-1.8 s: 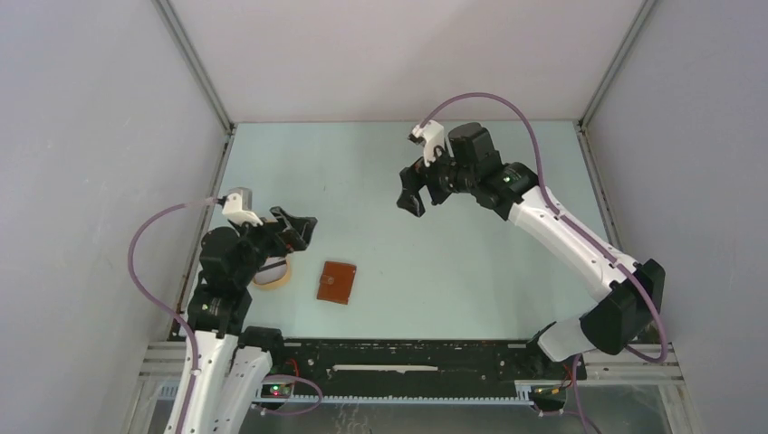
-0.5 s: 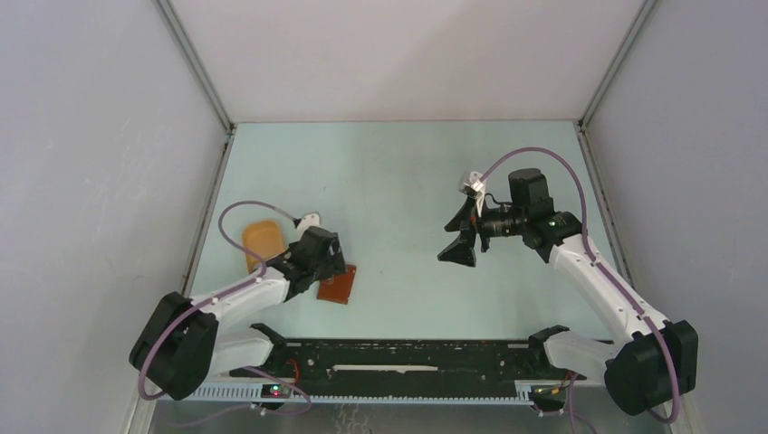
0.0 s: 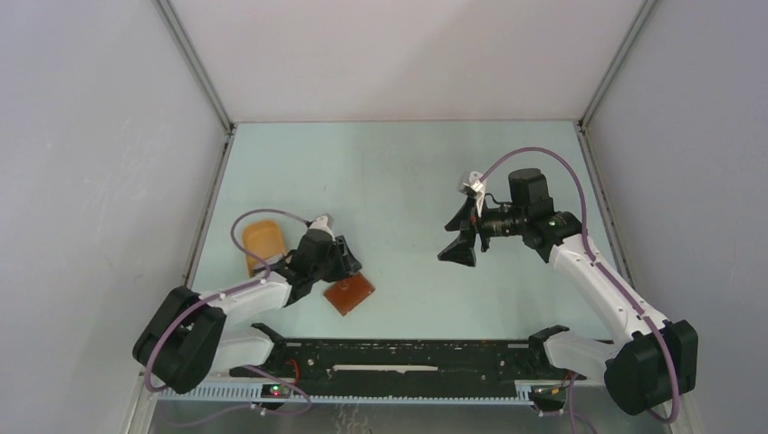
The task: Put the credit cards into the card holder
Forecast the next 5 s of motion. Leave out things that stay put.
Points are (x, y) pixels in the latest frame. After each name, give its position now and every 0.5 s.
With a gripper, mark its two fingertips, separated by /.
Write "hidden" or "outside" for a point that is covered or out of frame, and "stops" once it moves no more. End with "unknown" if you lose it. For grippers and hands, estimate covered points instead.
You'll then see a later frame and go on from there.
brown leather card holder: (349, 293) (353, 295) (357, 295) (376, 295) (413, 298) (425, 302) (427, 302) (428, 301) (432, 292) (436, 278) (437, 272)
robot's left gripper: (349, 269)/(360, 266) (352, 256)/(366, 254) (325, 293)/(341, 288) (352, 291)/(357, 290) (408, 283)/(412, 282) (413, 285)/(416, 285) (414, 284)/(417, 284) (416, 283)/(418, 283) (412, 282)/(418, 282) (393, 272)/(409, 271) (392, 272)/(407, 271)
robot's right gripper: (438, 255)/(444, 229) (432, 284)/(429, 252) (429, 287)/(427, 257) (432, 288)/(429, 258) (436, 305)/(429, 279) (433, 303)/(429, 288) (431, 299)/(428, 289) (429, 291)/(429, 291) (431, 276)/(431, 276) (434, 251)/(434, 251) (434, 239)/(434, 239)

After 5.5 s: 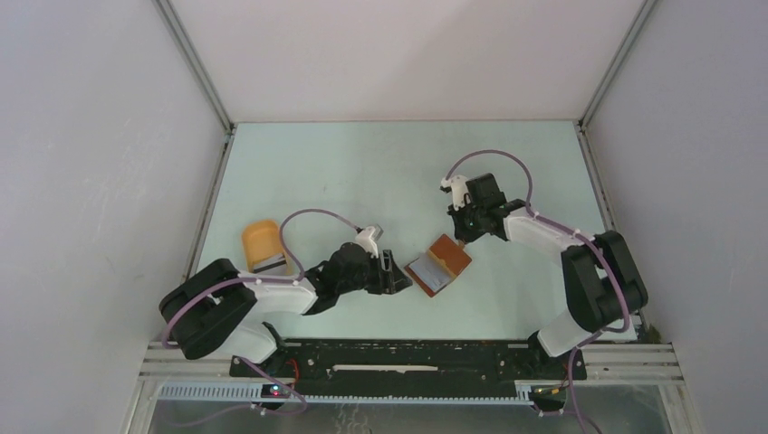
robot's left gripper: (397, 281)/(411, 282) (401, 276)/(411, 277) (411, 269)/(420, 270) (429, 260)/(436, 261) (442, 261)/(446, 261) (444, 264)/(448, 264) (443, 260)/(448, 261) (420, 270)/(426, 271) (409, 275)/(416, 275) (417, 274)/(425, 275) (417, 276)/(426, 275)
robot's right gripper: (458, 235)/(458, 235) (460, 236)/(469, 230) (458, 229)/(467, 223) (464, 233)/(464, 233) (460, 246)/(460, 246) (456, 233)/(461, 229) (458, 256)/(458, 256) stops

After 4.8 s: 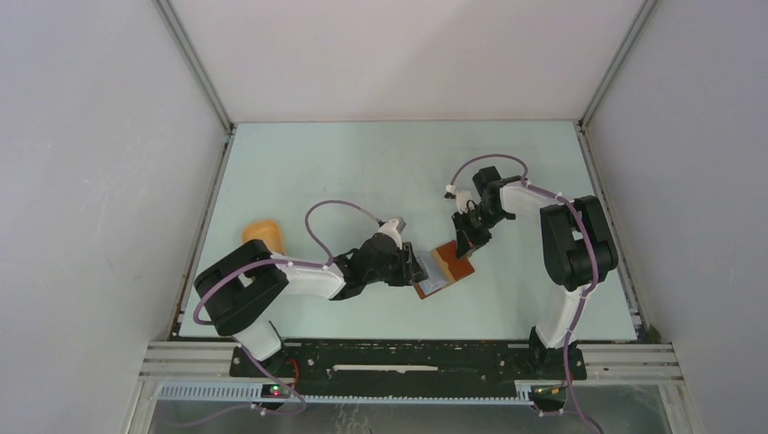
brown leather card holder: (442, 270) (442, 270) (444, 269) (444, 269) (444, 269) (445, 269) (445, 270) (448, 270) (452, 270) (455, 267) (460, 264)
robot's left gripper: (417, 275)/(426, 275) (418, 276)/(427, 276) (421, 273)/(430, 272) (421, 270)/(431, 267) (418, 272)/(428, 269) (420, 269)/(430, 265) (420, 270)/(429, 265) (423, 269)/(431, 265) (428, 266)/(434, 261) (432, 262)/(438, 258) (439, 260)/(444, 256)
robot's right gripper: (457, 258)/(457, 258) (457, 258)/(457, 258) (456, 260)/(456, 260) (453, 261)/(453, 261) (449, 263)/(449, 263) (445, 269)/(445, 269) (443, 269)/(443, 269) (443, 269)/(443, 269) (440, 269)/(440, 269) (443, 256)/(444, 255) (468, 243)/(468, 243)

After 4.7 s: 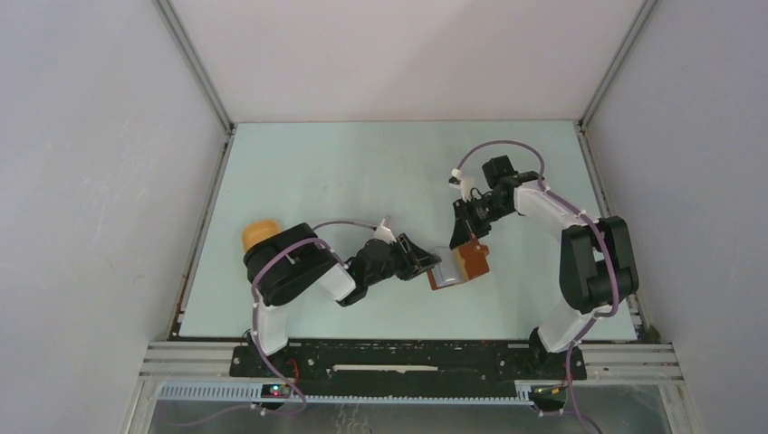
robot's left gripper: (434, 263)/(440, 259) (450, 251)/(454, 247) (464, 250)/(468, 246) (442, 237)/(451, 236) (436, 255)/(446, 254) (438, 261)/(450, 258) (437, 264)/(450, 261) (442, 265)/(455, 262) (450, 266)/(460, 264) (461, 262)/(468, 261) (461, 264)/(467, 263)
robot's right gripper: (452, 246)/(452, 246) (474, 249)/(474, 249) (480, 248)/(480, 248) (485, 249)/(485, 249) (484, 259)/(484, 259) stops

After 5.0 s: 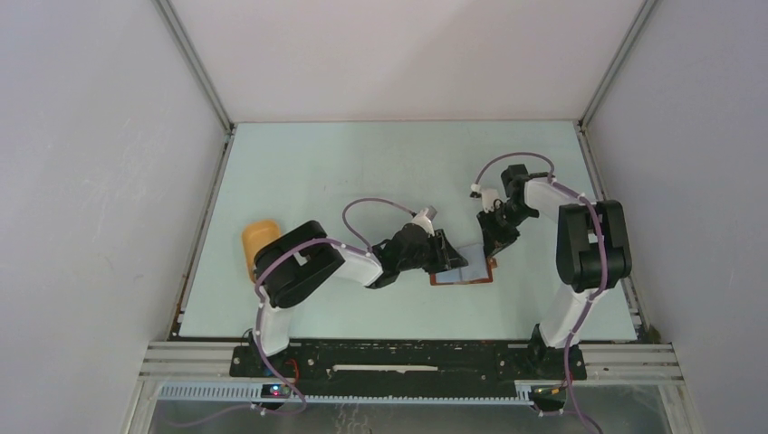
robot's left gripper: (461, 264)/(467, 263) (462, 252)/(468, 252) (462, 255)/(469, 255) (460, 259)/(467, 259) (458, 263)/(465, 263) (458, 264)/(465, 264) (453, 267)/(464, 266) (450, 265)/(464, 265) (446, 264)/(459, 264) (442, 265)/(453, 265) (438, 266)/(447, 264)
robot's right gripper: (486, 256)/(488, 255) (482, 244)/(485, 243) (478, 257)/(482, 256) (479, 261)/(485, 260) (476, 262)/(482, 262) (473, 258)/(477, 259) (467, 254)/(470, 256) (460, 254)/(463, 256) (451, 254)/(454, 256) (454, 253)/(456, 256) (455, 249)/(458, 250)

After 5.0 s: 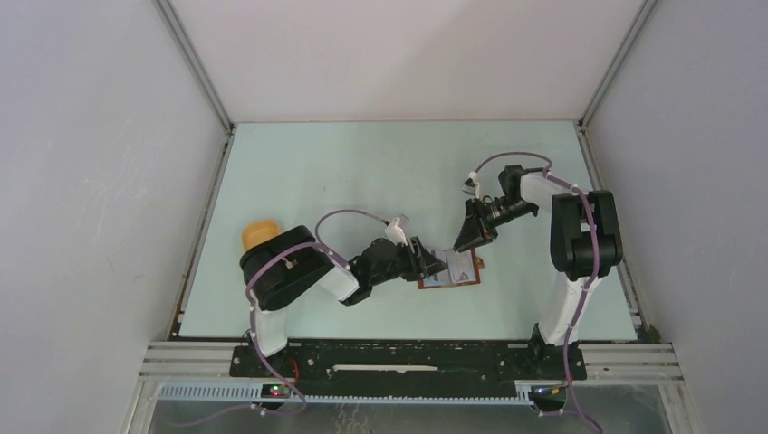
robot's left gripper: (437, 266)/(446, 265) (433, 263)/(439, 261) (437, 262)/(440, 261) (439, 264)/(441, 263) (441, 261)/(443, 260) (444, 261)/(445, 260) (447, 260)/(447, 260) (448, 259)/(448, 259) (448, 260)/(448, 260) (434, 267)/(434, 266) (425, 256)/(427, 256)

